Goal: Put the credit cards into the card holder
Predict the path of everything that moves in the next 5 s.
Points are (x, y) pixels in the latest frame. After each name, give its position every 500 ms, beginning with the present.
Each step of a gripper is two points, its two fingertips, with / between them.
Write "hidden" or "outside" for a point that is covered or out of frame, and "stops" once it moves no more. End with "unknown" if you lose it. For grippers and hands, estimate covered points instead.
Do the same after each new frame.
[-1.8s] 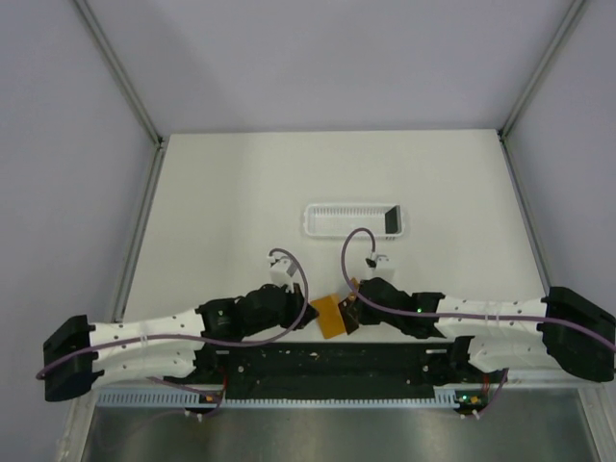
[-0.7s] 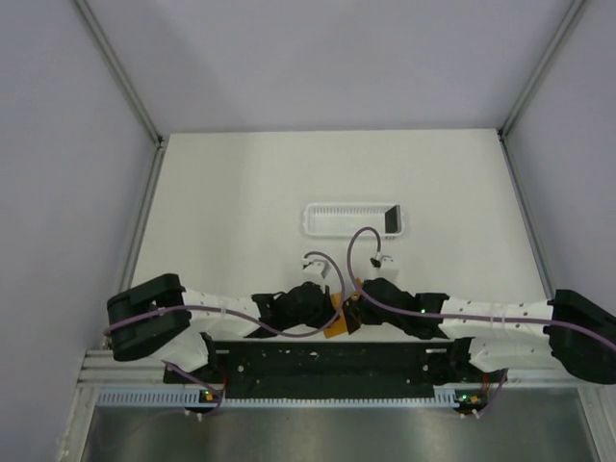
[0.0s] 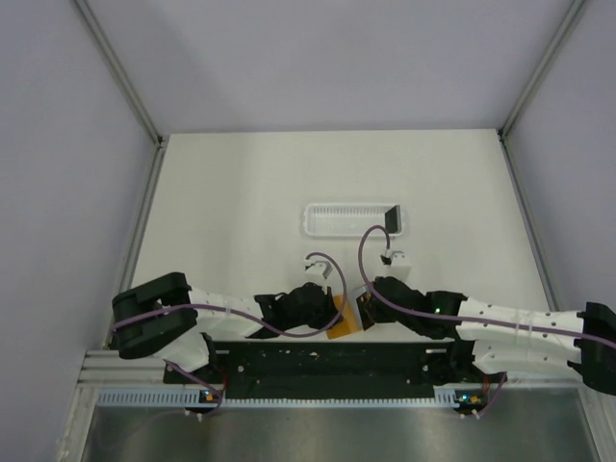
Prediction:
orange card holder: (348, 314) (351, 313) (351, 313) (355, 312) (360, 310) (363, 308) (363, 308) (357, 310) (351, 312) (345, 314) (345, 315)
black credit card: (367, 311) (379, 310) (382, 310) stops
robot's left gripper: (341, 317)/(341, 317) (341, 317)/(341, 317) (339, 318)/(339, 318) (340, 316)/(340, 316) (364, 303)/(364, 303) (369, 305)/(369, 305) (370, 308)/(370, 308) (365, 311)/(365, 311) (355, 314)/(355, 314) (347, 316)/(347, 316) (346, 317)/(346, 317)
robot's right gripper: (366, 305)/(366, 305) (378, 304)/(378, 304) (381, 305)/(381, 305) (385, 308)/(385, 308) (385, 309)/(385, 309) (385, 309)/(385, 309) (385, 308)/(385, 308) (385, 309)/(385, 309) (384, 308)/(384, 308) (383, 309)/(383, 309) (384, 304)/(384, 304)

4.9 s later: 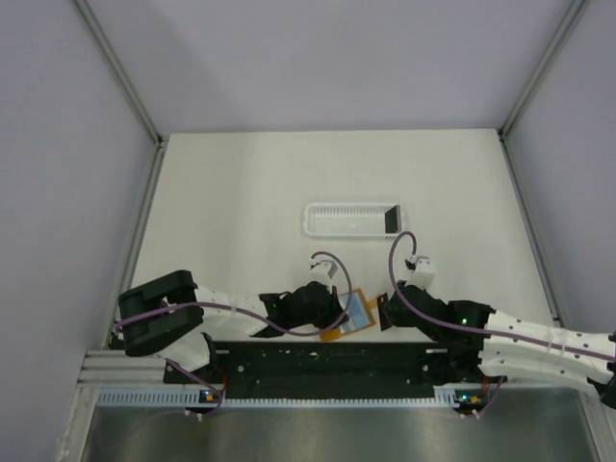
orange card holder: (345, 315) (345, 315) (345, 315) (345, 315) (345, 315) (345, 315) (345, 315) (345, 315) (343, 315) (337, 318) (332, 319)
black credit card: (386, 312) (367, 320) (368, 325) (371, 326) (372, 325) (371, 326) (370, 326) (366, 326) (363, 325) stops
robot's left gripper: (346, 317)/(346, 317) (346, 317)/(346, 317) (346, 317)/(346, 317) (346, 317)/(346, 317) (346, 317)/(346, 317) (346, 317)/(346, 317) (346, 318)/(346, 318) (346, 318)/(346, 318) (346, 318)/(346, 318) (339, 320)/(339, 320) (331, 318)/(331, 318)
robot's right gripper: (385, 306)/(385, 306) (366, 315)/(366, 315) (367, 325)/(367, 325) (371, 320)/(371, 320) (373, 319)/(373, 319) (370, 320)/(370, 320) (371, 321)/(371, 321) (366, 322)/(366, 322) (362, 321)/(362, 321) stops

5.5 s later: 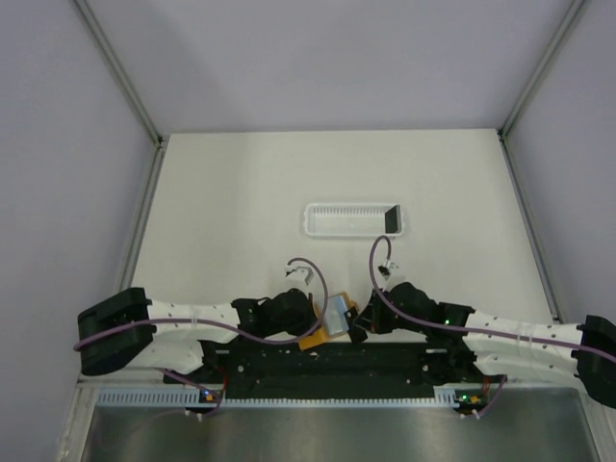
black credit card: (355, 325) (350, 325) (343, 325) (340, 324) stops
robot's left gripper: (319, 324)/(319, 324) (321, 323)/(321, 323) (322, 322)/(322, 322) (324, 322)/(324, 322) (325, 322)/(325, 322) (324, 322)/(324, 322) (322, 315)/(322, 315) (332, 295)/(332, 295) (343, 285)/(343, 285) (345, 297)/(345, 297) (320, 309)/(320, 309)
robot's right gripper: (355, 320)/(355, 320) (348, 320)/(348, 320) (340, 321)/(340, 321) (337, 319)/(337, 319) (338, 316)/(338, 316) stops

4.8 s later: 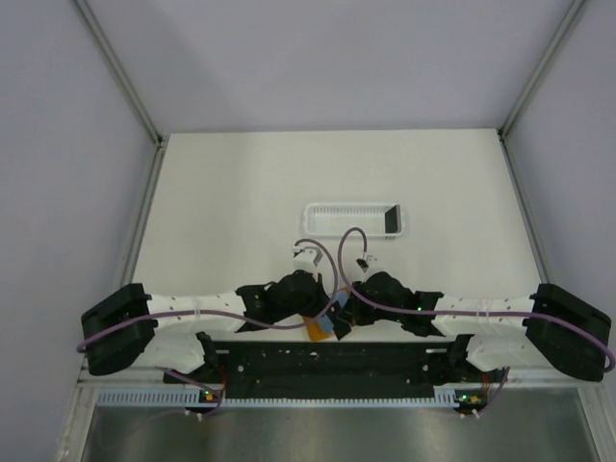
orange card holder: (333, 313) (336, 312) (344, 310) (354, 309) (355, 308) (357, 308) (359, 309) (362, 310) stops
black credit card: (340, 320) (344, 319) (351, 317) (358, 316) (359, 316) (360, 316) (363, 316) (365, 315) (366, 310) (371, 309) (372, 310)
robot's left gripper: (330, 302)/(330, 302) (309, 317)/(309, 317) (310, 316)/(310, 316) (324, 296)/(324, 296) (354, 296)/(354, 296) (337, 307)/(337, 307) (334, 309)/(334, 309) stops
robot's right gripper: (339, 314)/(339, 314) (341, 313)/(341, 313) (354, 312)/(354, 312) (362, 311)/(362, 311) (362, 311)/(362, 311) (363, 311)/(363, 311) (365, 311)/(365, 311) (366, 311)/(366, 311) (367, 304)/(367, 304) (372, 299)/(372, 299) (374, 306)/(374, 306)

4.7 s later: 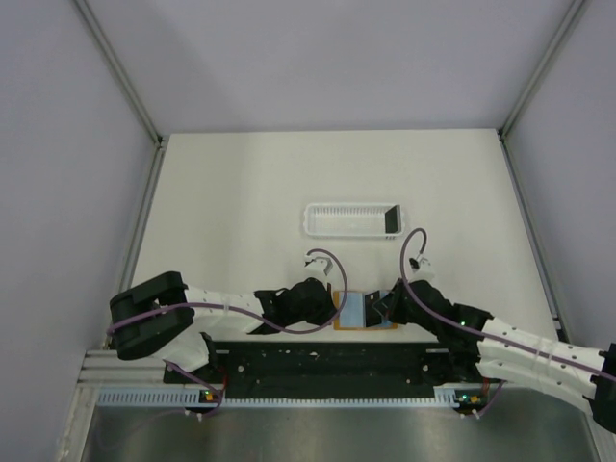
black credit card: (373, 309) (371, 310) (369, 311) (367, 310) (365, 308) (363, 307) (357, 308) (360, 310) (361, 311) (361, 311) (354, 311)
robot's right gripper: (375, 304)/(375, 304) (372, 306)/(372, 306) (371, 306)/(371, 306) (370, 305)/(370, 305) (367, 303)/(367, 303) (365, 302)/(365, 302) (361, 304)/(361, 304) (358, 304)/(366, 306) (362, 303)/(376, 306) (378, 307)/(378, 307) (367, 306)/(367, 306)

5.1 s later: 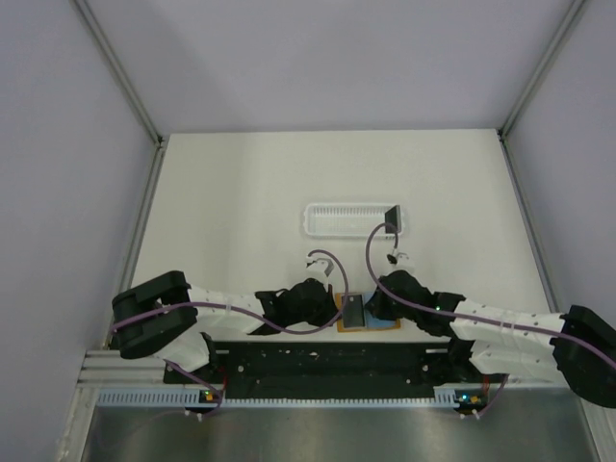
robot's left gripper: (339, 315)/(339, 315) (339, 315)/(339, 315) (328, 308)/(328, 308) (307, 244)/(319, 244) (299, 210)/(317, 209) (296, 218)/(310, 218) (304, 220)/(308, 220) stops
robot's right gripper: (366, 306)/(366, 306) (365, 306)/(365, 306) (378, 271)/(390, 273) (391, 215)/(412, 218) (390, 211)/(410, 213) (390, 214)/(411, 215) (389, 217)/(411, 219) (390, 215)/(410, 216) (390, 221)/(408, 222) (393, 224)/(408, 225) (396, 221)/(410, 222)

